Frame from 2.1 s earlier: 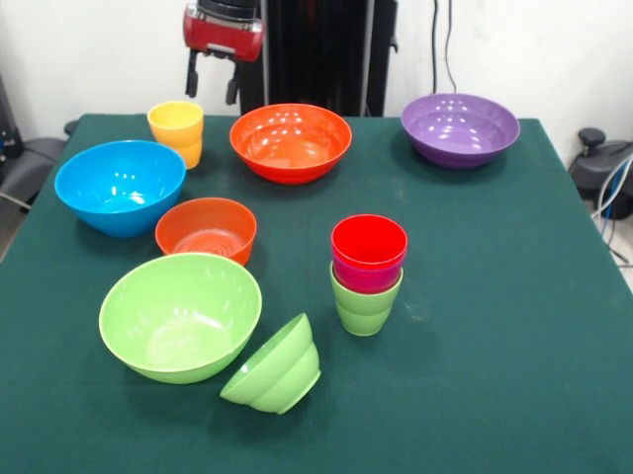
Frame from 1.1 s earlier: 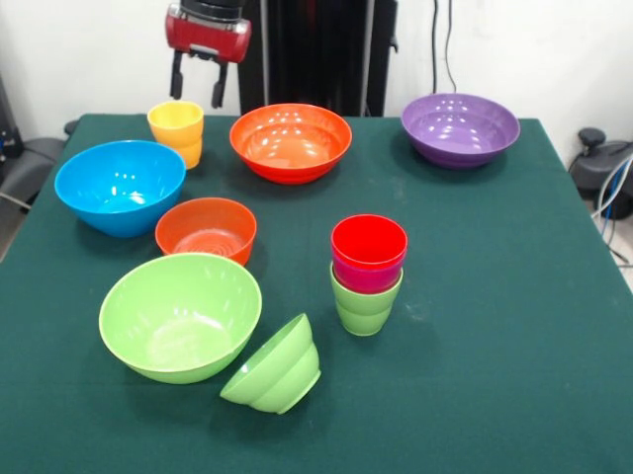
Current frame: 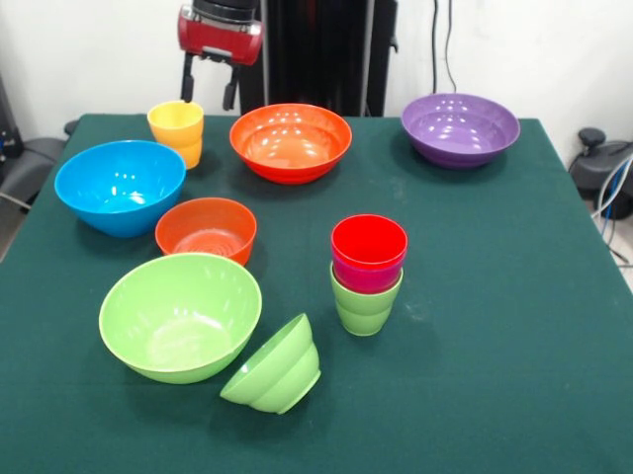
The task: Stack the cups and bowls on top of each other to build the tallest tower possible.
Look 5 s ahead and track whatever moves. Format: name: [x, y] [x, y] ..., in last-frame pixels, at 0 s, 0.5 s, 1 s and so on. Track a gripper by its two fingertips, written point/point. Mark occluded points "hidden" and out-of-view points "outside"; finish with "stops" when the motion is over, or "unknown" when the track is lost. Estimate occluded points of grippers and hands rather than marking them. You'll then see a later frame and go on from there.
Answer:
yellow cup: [177, 134] [177, 134] [177, 134] [177, 134] [177, 134] [171, 130] [167, 126] [156, 107] [165, 78] [203, 60] [240, 63]
gripper: [226, 107]/[196, 101] [227, 107]/[197, 101] [227, 108]/[197, 101] [223, 116]/[193, 112] [217, 125]/[189, 121] [199, 124]/[198, 124] [196, 123]/[196, 123] [187, 111]/[187, 111] [190, 72]/[190, 72] [231, 55]/[231, 55] [288, 56]/[288, 56]

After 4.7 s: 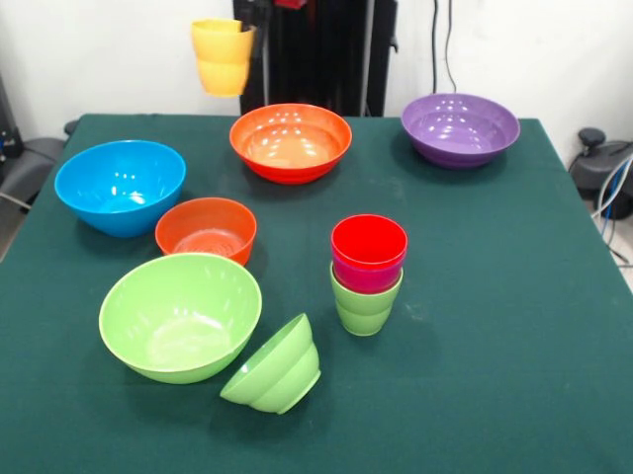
yellow cup: [223, 56] [252, 68] [259, 95] [264, 136] [287, 162] [324, 173] [377, 176] [411, 181] [393, 192] [369, 192] [348, 193]
gripper: [254, 53]/[254, 53] [299, 59]/[299, 59] [292, 91]/[292, 91] [298, 129]/[298, 129] [328, 158]/[328, 158] [360, 169]/[360, 169] [420, 169]/[420, 169] [462, 171]/[462, 171] [439, 185]/[439, 185] [414, 189]/[414, 189] [386, 189]/[386, 189]

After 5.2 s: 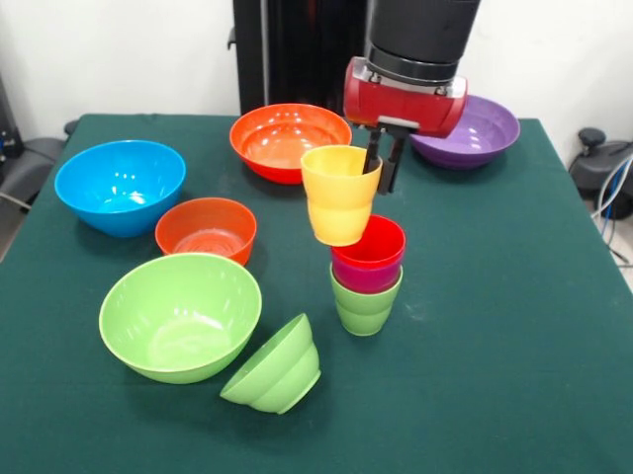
yellow cup: [340, 194] [324, 196] [313, 193] [308, 188] [310, 186] [311, 185] [315, 183] [317, 182] [317, 182] [324, 183] [329, 183]
red and magenta cup: [367, 259] [362, 253] [356, 250] [352, 248] [347, 246] [343, 245] [341, 244] [337, 241] [329, 237] [332, 234] [336, 231]
green cup: [365, 293] [363, 287] [360, 284] [357, 283] [354, 282] [352, 281] [350, 280] [349, 279] [344, 275] [346, 273] [347, 271]
gripper: [382, 190]/[382, 190] [365, 193]/[365, 193] [353, 191]/[353, 191] [345, 187]/[345, 187] [349, 185]/[349, 185] [349, 184]/[349, 184] [353, 183]/[353, 183] [356, 181]/[356, 181] [353, 181]/[353, 181] [361, 185]/[361, 185] [365, 184]/[365, 184]

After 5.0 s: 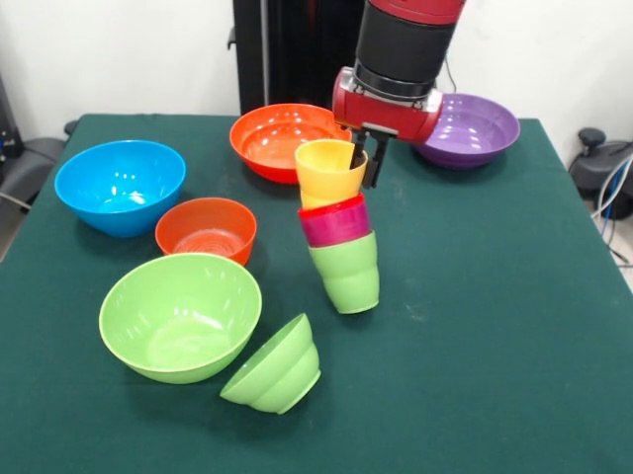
yellow cup: [329, 183] [352, 182] [357, 179] [344, 170] [327, 170] [320, 170] [326, 179] [348, 201] [357, 215] [357, 220] [358, 220]
red and magenta cup: [336, 231] [353, 230] [356, 231] [344, 236] [330, 241] [326, 242] [328, 248] [358, 258] stops
green cup: [347, 271] [355, 271] [357, 273] [352, 276] [345, 277] [343, 277] [346, 280] [361, 288] stops
gripper: [365, 184]/[365, 184] [387, 183]/[387, 183] [394, 179]/[394, 179] [381, 167]/[381, 167] [363, 170]/[363, 170] [358, 171]/[358, 171] [364, 178]/[364, 178] [386, 199]/[386, 199] [397, 215]/[397, 215] [396, 221]/[396, 221] [396, 221]/[396, 221]

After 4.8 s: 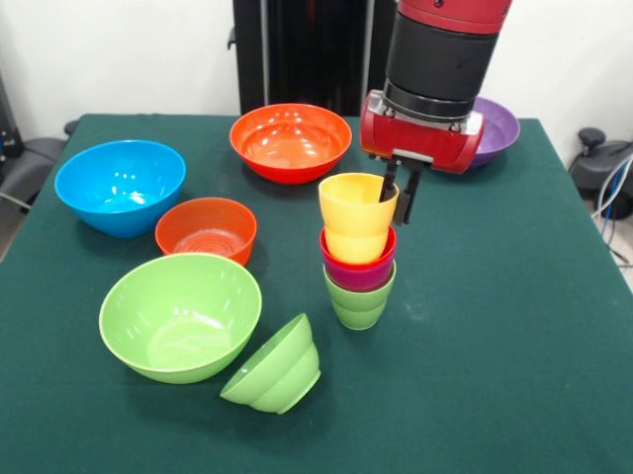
yellow cup: [357, 220] [360, 220] [361, 231] [361, 242] stops
gripper: [396, 221]/[396, 221] [398, 220]/[398, 220] [415, 224]/[385, 216] [414, 230]/[375, 219] [411, 234]/[373, 222] [421, 227]/[381, 214] [442, 202]/[397, 188] [422, 169]/[377, 157] [392, 177]/[348, 165] [371, 189]/[328, 176] [277, 183]/[239, 169]

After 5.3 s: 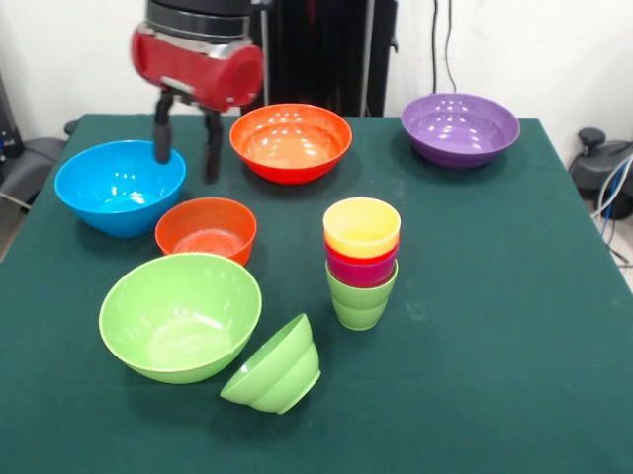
large green bowl: [180, 318] [180, 318] [180, 318] [180, 318] [180, 318] [180, 318] [189, 319] [228, 322] [265, 329] [273, 336] [273, 336]
small green bowl: [276, 368] [276, 368] [276, 368] [276, 368] [276, 368] [276, 368] [278, 370] [292, 383] [311, 407] [315, 419] [315, 419]
gripper: [204, 179]/[170, 163] [158, 184]/[127, 167] [191, 223]/[155, 205] [226, 264]/[188, 245] [237, 283]/[200, 264] [228, 301]/[193, 281] [246, 319]/[212, 300] [282, 338]/[246, 318] [311, 364]/[273, 343] [306, 348]/[268, 325] [193, 274]/[160, 249]

